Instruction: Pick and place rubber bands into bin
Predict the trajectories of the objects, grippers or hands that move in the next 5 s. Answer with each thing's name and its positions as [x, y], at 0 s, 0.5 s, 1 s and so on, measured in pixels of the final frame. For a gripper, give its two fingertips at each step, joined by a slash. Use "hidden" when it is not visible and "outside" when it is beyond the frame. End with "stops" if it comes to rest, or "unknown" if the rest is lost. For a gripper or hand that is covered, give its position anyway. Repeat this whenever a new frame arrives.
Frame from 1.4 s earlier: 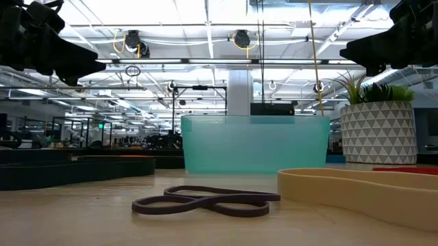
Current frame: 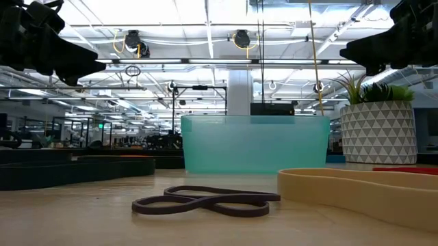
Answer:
robot's left gripper: [106, 67]/[98, 58] [107, 67]/[100, 58] [107, 67]/[100, 58] [107, 68]/[101, 58] [110, 62]/[107, 51] [105, 98]/[110, 92] [65, 126]/[73, 128] [55, 144]/[64, 149] [53, 155]/[62, 160] [56, 157]/[61, 159] [65, 158]/[66, 159]

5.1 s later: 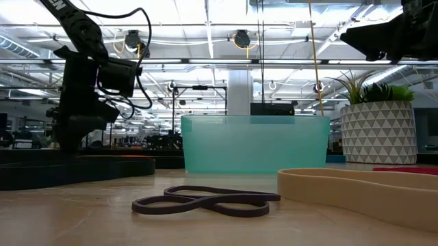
black rubber band: [40, 156] [41, 156] [44, 156] [93, 146] [210, 52] [222, 49] [248, 115] [245, 149] [245, 157] stops
robot's left gripper: [67, 158]/[67, 159] [67, 158]/[68, 159] [72, 159]/[73, 159] [130, 135]/[130, 134] [224, 24]/[224, 24] [241, 24]/[241, 24] [260, 91]/[261, 91] [257, 136]/[257, 136] [256, 137]/[257, 136] [254, 119]/[254, 119] [233, 72]/[234, 69]

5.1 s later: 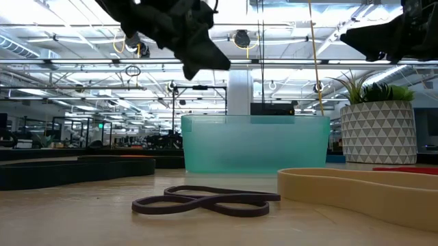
black rubber band: [133, 162] [133, 162] [133, 162] [133, 162] [133, 162] [133, 162] [133, 162] [131, 161] [150, 120] [175, 70] [223, 11]
robot's left gripper: [229, 67]/[229, 64] [217, 75]/[217, 63] [168, 111]/[166, 102] [164, 112]/[163, 109] [163, 143]/[162, 144] [164, 164]/[163, 167] [165, 163]/[165, 164] [162, 163]/[161, 164] [157, 123]/[157, 123] [195, 36]/[195, 35] outside

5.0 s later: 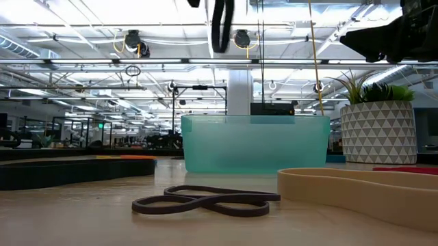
black rubber band: [223, 11] [243, 60] [253, 123] [264, 139] [266, 141] [266, 143] [269, 148] [270, 152] stops
robot's left gripper: outside [248, 28]/[248, 27] [255, 92]/[255, 92] [253, 120]/[254, 119] [253, 119]/[254, 118] [253, 119]/[254, 118] [251, 119]/[256, 118] [219, 85]/[222, 80] [196, 62]/[195, 48] [157, 100]/[161, 96] [138, 136]/[147, 137]

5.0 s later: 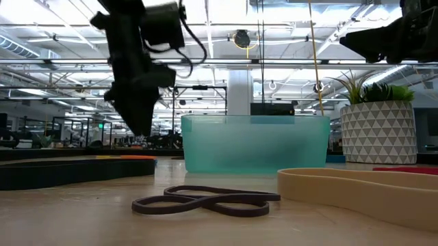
thin blue rubber band: [142, 163] [142, 163] [142, 163] [147, 145] [154, 124] [193, 77] [221, 83] [218, 129] [214, 150] [214, 158] [214, 161]
robot's left gripper: [138, 136]/[147, 137] [131, 163]/[141, 166] [136, 164]/[141, 165] [141, 165]/[142, 165] [153, 131]/[153, 131] [200, 68]/[200, 68] [226, 70]/[226, 69] [231, 117]/[231, 117] [230, 133]/[230, 133] stops
robot's right gripper: [345, 50]/[340, 52] [345, 51]/[340, 53] [345, 51]/[340, 53] [345, 51]/[340, 53] [345, 51]/[340, 53] [345, 50]/[340, 53] [344, 52]/[339, 54] [344, 52]/[339, 54] [344, 52]/[339, 54] [345, 45]/[340, 49] [346, 30]/[341, 40]

